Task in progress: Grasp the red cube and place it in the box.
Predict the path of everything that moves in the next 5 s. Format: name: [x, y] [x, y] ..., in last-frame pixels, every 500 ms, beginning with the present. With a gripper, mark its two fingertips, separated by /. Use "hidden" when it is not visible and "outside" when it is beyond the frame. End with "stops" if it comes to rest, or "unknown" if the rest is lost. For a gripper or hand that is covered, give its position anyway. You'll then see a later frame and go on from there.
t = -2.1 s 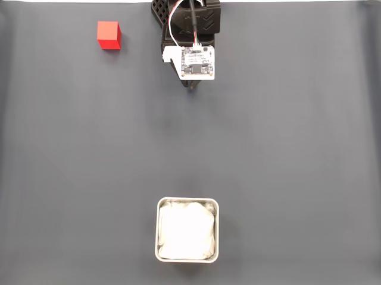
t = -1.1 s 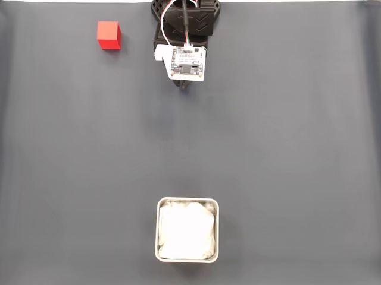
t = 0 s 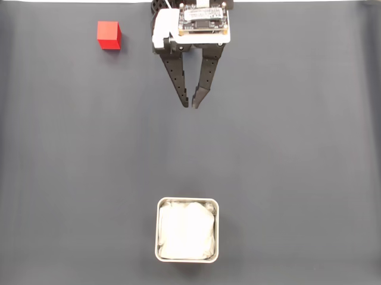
black robot gripper: [187, 107]/[195, 109] [159, 91]/[167, 94] [134, 68]/[140, 72] [116, 45]/[120, 50] [98, 23]/[101, 29] [100, 4]/[101, 9] [103, 0]/[104, 2] [106, 0]/[107, 6] [107, 0]/[107, 21] [105, 3]/[100, 35] [107, 11]/[101, 43]

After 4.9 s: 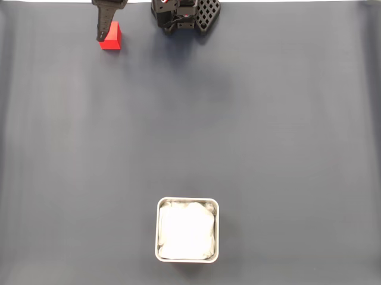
red cube: [109, 35] [109, 35] [109, 35] [109, 35] [109, 35] [109, 33] [108, 29] [106, 26] [102, 25] [92, 27] [73, 36]
black robot gripper: [105, 9]/[99, 41] [111, 19]/[108, 49] [115, 25]/[113, 53] [118, 27]/[116, 55] [118, 28]/[115, 55] [115, 28]/[112, 51] [114, 25]/[110, 44] [111, 23]/[106, 40] [107, 22]/[102, 38] [96, 23]/[93, 41] [76, 30]/[77, 50]

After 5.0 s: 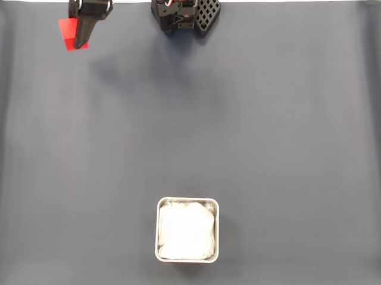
red cube: [73, 34] [70, 65] [73, 102] [84, 139] [106, 168] [131, 192] [153, 207] [171, 215] [182, 220] [186, 224] [189, 223]
black robot gripper: [76, 28]/[77, 48] [68, 57]/[78, 79] [66, 92]/[86, 114] [74, 129]/[102, 149] [93, 161]/[125, 177] [117, 186]/[151, 198] [138, 203]/[172, 212] [156, 213]/[189, 219] [167, 219]/[200, 223] [171, 222]/[204, 226] [174, 222]/[206, 226]

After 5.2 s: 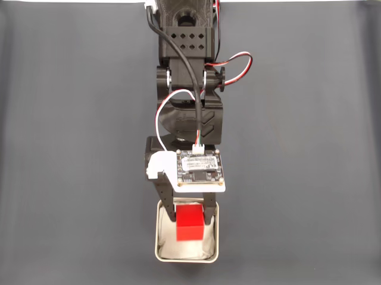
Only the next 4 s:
red cube: [190, 223] [186, 233] stops
black robot gripper: [174, 221]/[207, 224] [174, 220]/[262, 199] [175, 220]/[265, 198] [179, 219]/[241, 208] [190, 195]/[205, 197] [194, 144]/[202, 144] [189, 111]/[194, 111] [188, 91]/[192, 92] [188, 87]/[191, 89]

